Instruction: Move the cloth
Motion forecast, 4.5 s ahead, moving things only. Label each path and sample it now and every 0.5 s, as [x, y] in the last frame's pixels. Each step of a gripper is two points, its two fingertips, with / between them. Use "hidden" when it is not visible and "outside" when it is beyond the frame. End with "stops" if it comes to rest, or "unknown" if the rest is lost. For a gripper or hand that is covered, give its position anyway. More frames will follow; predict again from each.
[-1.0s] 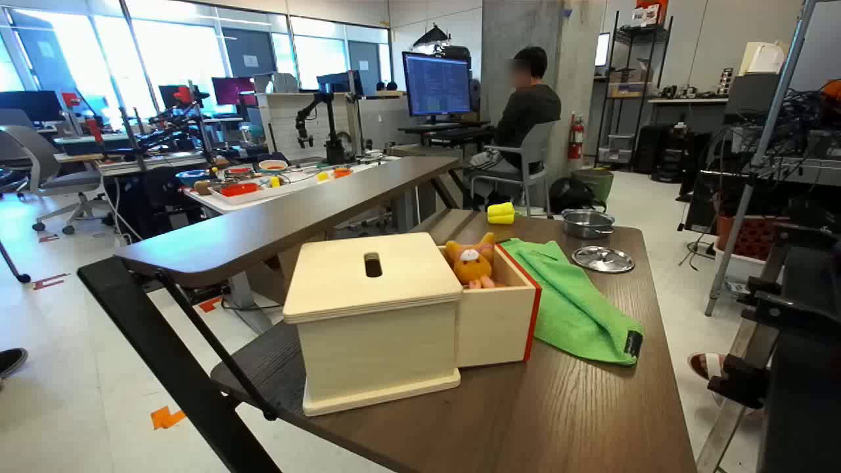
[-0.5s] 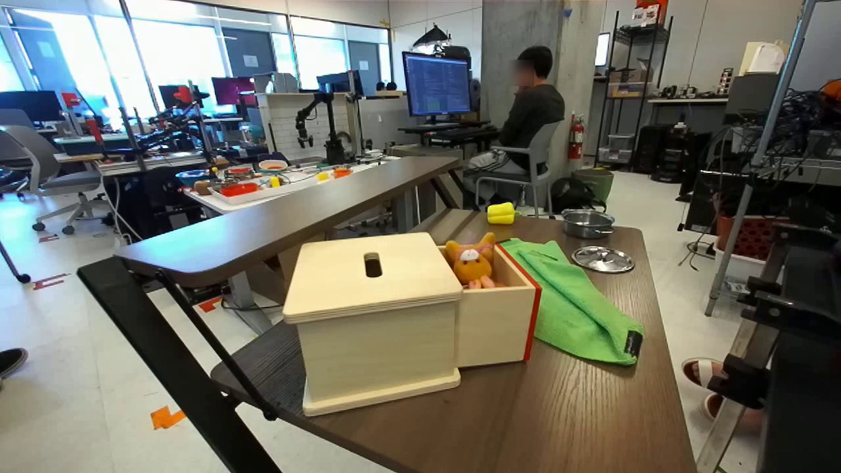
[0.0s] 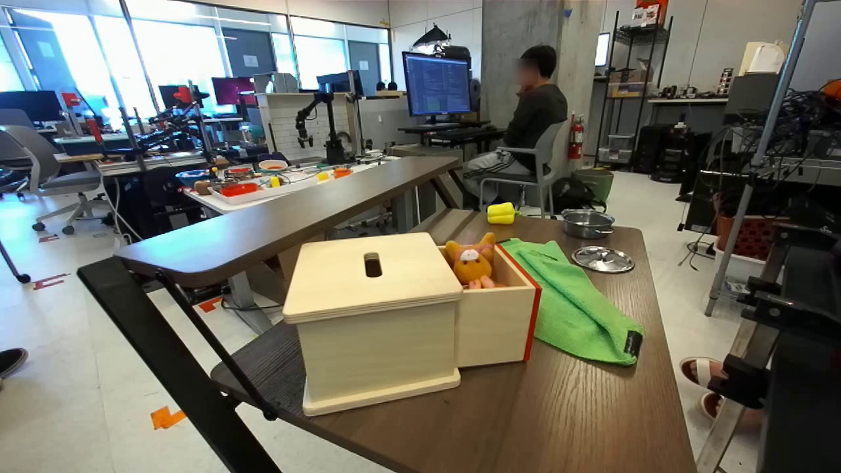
green cloth: [570, 304] [570, 304] [570, 304] [570, 304] [569, 301] [565, 293] [561, 285] [549, 277] [529, 269] [509, 260]
robot gripper: outside outside [590, 167]/[618, 162] [564, 217]/[593, 206] [539, 260]/[571, 243] [527, 260]/[562, 244] [515, 260]/[553, 245] [502, 258]/[542, 243] [489, 253]/[530, 239] [475, 247]/[518, 234]

